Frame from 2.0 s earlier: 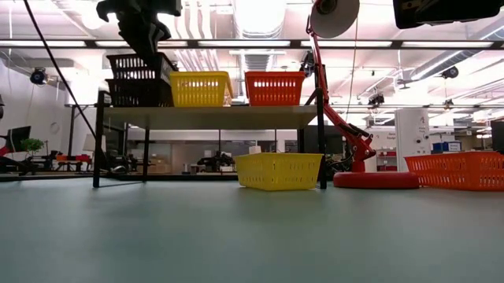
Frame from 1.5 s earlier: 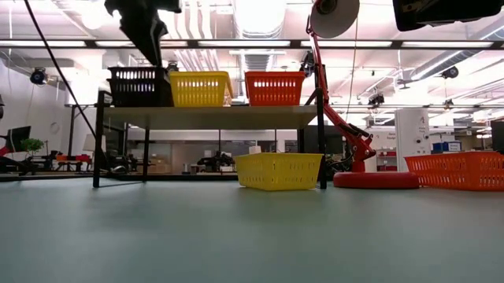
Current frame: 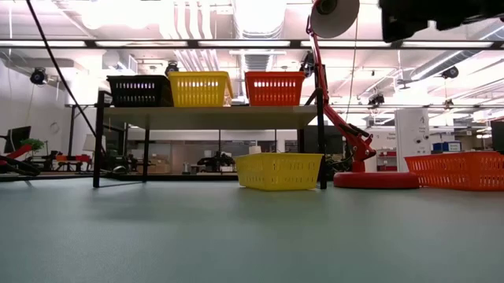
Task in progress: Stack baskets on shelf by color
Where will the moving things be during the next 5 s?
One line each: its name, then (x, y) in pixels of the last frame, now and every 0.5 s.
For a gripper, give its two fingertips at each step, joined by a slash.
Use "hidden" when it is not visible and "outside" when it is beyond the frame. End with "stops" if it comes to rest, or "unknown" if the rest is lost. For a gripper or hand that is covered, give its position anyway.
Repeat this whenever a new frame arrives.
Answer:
yellow plastic basket: (278, 171) (278, 171) (278, 171) (278, 171) (282, 171) (290, 171) (284, 143) (243, 62) (223, 14) (217, 22) (213, 39)
robot's right gripper: (374, 12)/(374, 12) (316, 33)/(316, 33) (279, 85)/(279, 85) (274, 131)/(274, 127) (284, 171)/(282, 163) (285, 171)/(285, 170) (279, 146)/(279, 146) (235, 44)/(235, 44) outside (212, 17)/(212, 17) (211, 43)/(211, 43)

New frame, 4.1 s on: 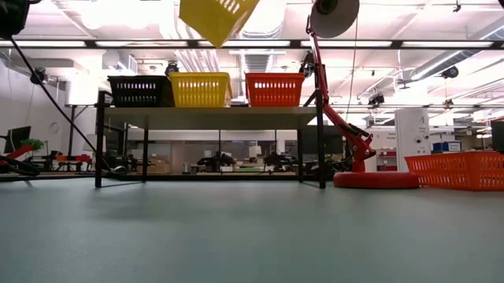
yellow plastic basket: (220, 8) (216, 25) (212, 43) (211, 55) (207, 66) (206, 71) (205, 80) (205, 86) stops
robot's right gripper: outside (212, 28)/(212, 28) (208, 44)/(208, 44) (207, 50)/(207, 50) (206, 50)/(209, 50) (197, 28)/(200, 29) (181, 50)/(181, 50) (199, 27)/(199, 27) (278, 28)/(278, 28) (416, 103)/(416, 103) (441, 145)/(441, 145)

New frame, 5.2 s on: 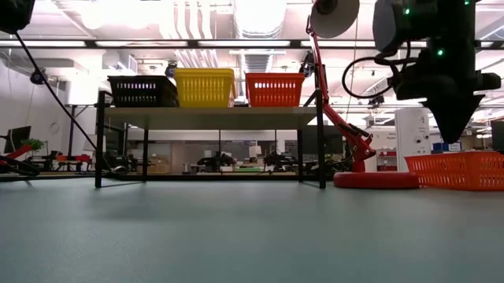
orange plastic basket: (460, 171) (461, 170) (459, 164) (436, 138) (395, 113) (391, 144) (422, 114) (431, 63) (422, 51) (418, 56) (420, 69)
robot's right gripper: (447, 150)/(449, 149) (447, 164)/(457, 160) (450, 168)/(450, 167) (422, 136)/(422, 136) (402, 95)/(402, 96) (410, 135)/(409, 135) (470, 120)/(469, 120) outside outside outside outside

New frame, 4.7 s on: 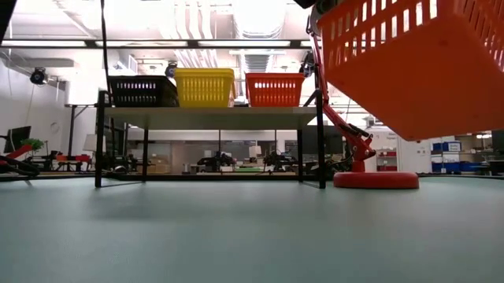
orange plastic basket: (417, 57) (421, 77) (425, 98) (422, 111) (420, 125) (408, 165) (408, 165) (405, 165) (394, 144) (363, 65) (318, 17)
robot's left gripper: outside outside outside outside outside (374, 11)/outside (350, 61)/(328, 52) (352, 121)/(330, 121) (352, 132)/(350, 132) outside outside
robot's right gripper: outside outside outside/(481, 71) (493, 54)/(476, 56) (493, 54)/(477, 55) (493, 55)/(477, 56) (490, 54)/(475, 56) (490, 54)/(475, 56) (490, 54)/(475, 56) (482, 21)/(479, 22) outside

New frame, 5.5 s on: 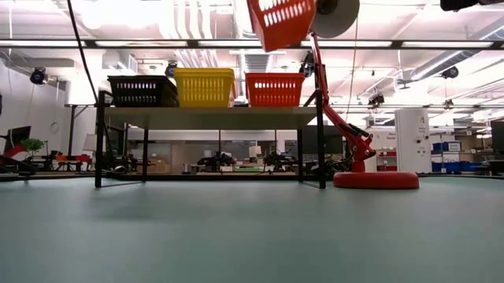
orange plastic basket: (282, 17) (276, 46) (275, 57) (274, 59) (271, 77) (273, 85) stops
robot's left gripper: outside (282, 28)/(282, 28) (280, 44)/(280, 44) (279, 45)/(279, 45) (279, 44)/(281, 44) (290, 24)/(291, 23) (260, 65)/(261, 66) (257, 67)/(258, 68) outside outside outside
robot's right gripper: outside outside (466, 3)/(466, 3) (466, 3)/(466, 3) (466, 4)/(466, 5) (466, 7)/(466, 7) (466, 6)/(466, 6) (466, 6)/(466, 6) (463, 7)/(463, 7) (465, 26)/(465, 26) outside

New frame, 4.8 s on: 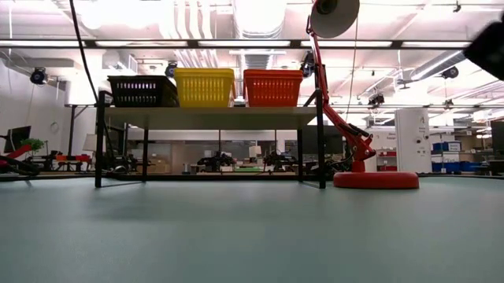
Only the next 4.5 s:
black plastic basket: hidden hidden hidden hidden hidden hidden (371, 149) (314, 163) (307, 173) (307, 173)
robot's left gripper: outside outside outside outside outside outside outside outside outside (329, 78)/(336, 75)
robot's right gripper: outside outside outside outside outside outside (370, 147)/(370, 147) (342, 148)/(332, 146) (382, 81)/(369, 84) (384, 25)/(376, 28)

